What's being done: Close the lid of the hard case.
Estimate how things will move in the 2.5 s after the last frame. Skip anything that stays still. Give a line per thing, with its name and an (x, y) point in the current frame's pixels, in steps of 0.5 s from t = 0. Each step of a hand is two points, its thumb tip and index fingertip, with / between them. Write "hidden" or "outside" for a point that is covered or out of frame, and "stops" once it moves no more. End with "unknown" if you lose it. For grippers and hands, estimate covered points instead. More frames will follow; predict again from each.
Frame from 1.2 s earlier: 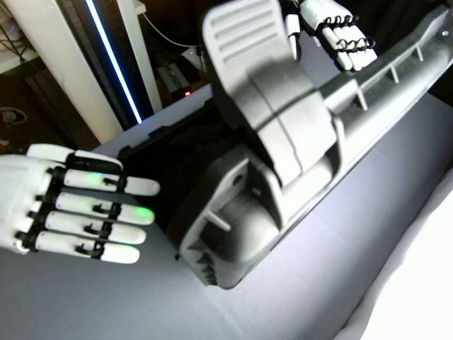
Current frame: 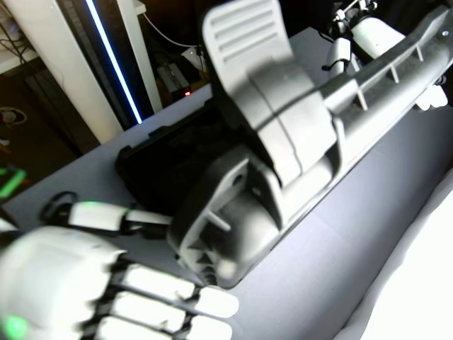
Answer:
black hard case lid: (310, 152) (276, 138) (244, 130) (223, 141) (223, 148) (226, 158)
left robot hand: (178, 227)/(239, 305) (159, 201)/(224, 272) (142, 177)/(209, 237) (132, 163)/(188, 204) (118, 166)/(165, 208) (95, 158)/(127, 199)
right robot hand: (336, 89)/(425, 109) (333, 81)/(402, 106) (324, 72)/(377, 101) (296, 64)/(348, 93) (288, 63)/(344, 81) (280, 49)/(343, 56)

